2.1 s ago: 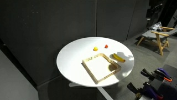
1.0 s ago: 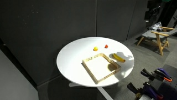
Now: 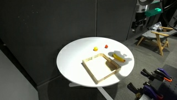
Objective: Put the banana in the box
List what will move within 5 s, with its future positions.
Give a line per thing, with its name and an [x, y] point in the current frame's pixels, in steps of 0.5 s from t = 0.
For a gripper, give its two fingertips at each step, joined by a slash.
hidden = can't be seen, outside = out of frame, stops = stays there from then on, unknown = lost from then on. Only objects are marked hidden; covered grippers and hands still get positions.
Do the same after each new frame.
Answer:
gripper: [140, 31]/[134, 34] [136, 38]/[129, 40] [135, 42]/[129, 45] [135, 42]/[129, 45] [133, 43]/[127, 45] [128, 46]/[122, 49] [126, 50]/[121, 53] [124, 51]/[119, 54] [123, 53]/[118, 56] [121, 54]/[115, 56] [121, 54]/[116, 57]

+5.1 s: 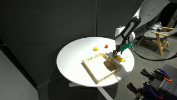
yellow banana: [119, 58] [120, 58] [121, 56] [121, 55] [119, 55] [115, 58] [112, 60] [110, 61] [110, 61] [110, 61] [107, 61]
gripper: [121, 54]/[116, 57] [121, 56]/[118, 57] [121, 55]/[119, 56] [121, 52]/[119, 54] [118, 54]/[116, 55] [115, 56]/[112, 58] [111, 58]/[108, 60] [110, 59]/[108, 61] [110, 59]/[108, 61] [109, 59]/[107, 61] [107, 59]/[104, 61]

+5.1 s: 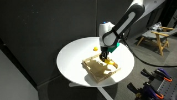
yellow banana: [106, 61] [104, 65] [102, 67] stops
gripper: [106, 59]/[104, 61] [103, 63]/[101, 65] [103, 63]/[99, 66] [103, 60]/[98, 65] [104, 55]/[98, 59] [107, 50]/[101, 54] [113, 46]/[106, 50] [118, 46]/[111, 49] [121, 45]/[115, 49] [122, 42]/[117, 46] [122, 40]/[115, 43]

